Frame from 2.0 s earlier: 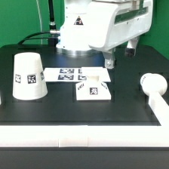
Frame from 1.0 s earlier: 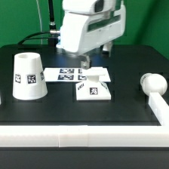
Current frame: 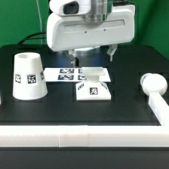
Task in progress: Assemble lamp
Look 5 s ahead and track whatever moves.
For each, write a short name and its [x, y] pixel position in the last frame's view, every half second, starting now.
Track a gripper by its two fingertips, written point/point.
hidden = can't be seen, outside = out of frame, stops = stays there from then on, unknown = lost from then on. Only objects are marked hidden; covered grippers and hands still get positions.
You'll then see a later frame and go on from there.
white square lamp base: [93, 85] [93, 85] [93, 85] [93, 85] [98, 87] [110, 96] [120, 103] [120, 103] [128, 107] [138, 111] [144, 114]
gripper: [78, 65]/[105, 61] [79, 66]/[109, 64] [78, 75]/[106, 73] [82, 76]/[103, 75] [82, 76]/[103, 75] [98, 85]/[121, 83] [107, 92]/[132, 90] [107, 92]/[132, 90] [108, 93]/[133, 91] [128, 104]/[155, 101] [130, 107]/[159, 104]

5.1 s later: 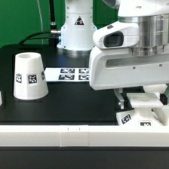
white lamp bulb: [154, 84] [154, 84] [155, 84] [155, 84] [155, 84] [155, 84] [155, 84] [155, 84] [154, 84] [152, 82] [148, 76]
gripper: [130, 107]/[159, 104] [124, 102]/[160, 99] [139, 79]/outside [145, 79]/outside [146, 77]/outside [143, 79]/outside [141, 80]/outside [141, 85]/outside [140, 88]/[167, 88] [142, 88]/[165, 88] [128, 76]/[152, 73]

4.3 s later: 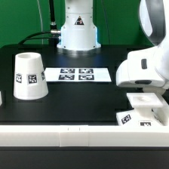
white lamp bulb: [154, 84] [150, 79] [145, 73] [140, 67] [145, 47] [150, 48] [150, 52] [150, 60] [147, 66] [146, 71] [147, 76]
gripper: [142, 88]/[165, 88] [136, 86]/[159, 85] [124, 64]/[150, 61] [126, 72]/[153, 68] [127, 52]/[157, 48] [136, 47]/[167, 43] [134, 45]/[167, 43] [137, 51]/[167, 49] [132, 60]/[162, 59] [133, 65]/[162, 63] [134, 71]/[162, 69]

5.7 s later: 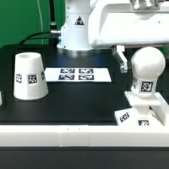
gripper: [131, 70]/[166, 68] [130, 56]/[166, 55] [130, 62]/[164, 58] [130, 66]/[164, 61] [129, 73]/[162, 67] [133, 73]/[160, 68] [132, 72]/[164, 69] [133, 71]/[164, 72] [143, 69]/[165, 73] [147, 69]/[167, 74] [139, 69]/outside

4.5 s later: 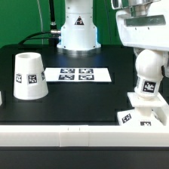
gripper: [147, 69]/[167, 74] [139, 69]/outside [130, 70]/outside [132, 71]/outside [134, 72]/[165, 65] [144, 73]/[156, 65] [154, 75]/[146, 66] [153, 75]/[141, 67] [151, 75]/[142, 67] [139, 75]/[149, 68] [133, 74]/[158, 70]

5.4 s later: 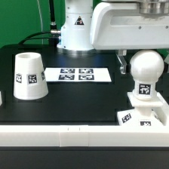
gripper: [130, 72]/[161, 71] [129, 71]/[162, 73] [134, 69]/[164, 75] [141, 68]/[163, 76] [135, 65]/[167, 73] [131, 67]/outside [131, 70]/[167, 67] [133, 73]/[160, 65] [134, 75]/[152, 65] [140, 76]/[142, 64] [155, 78]/[142, 66]

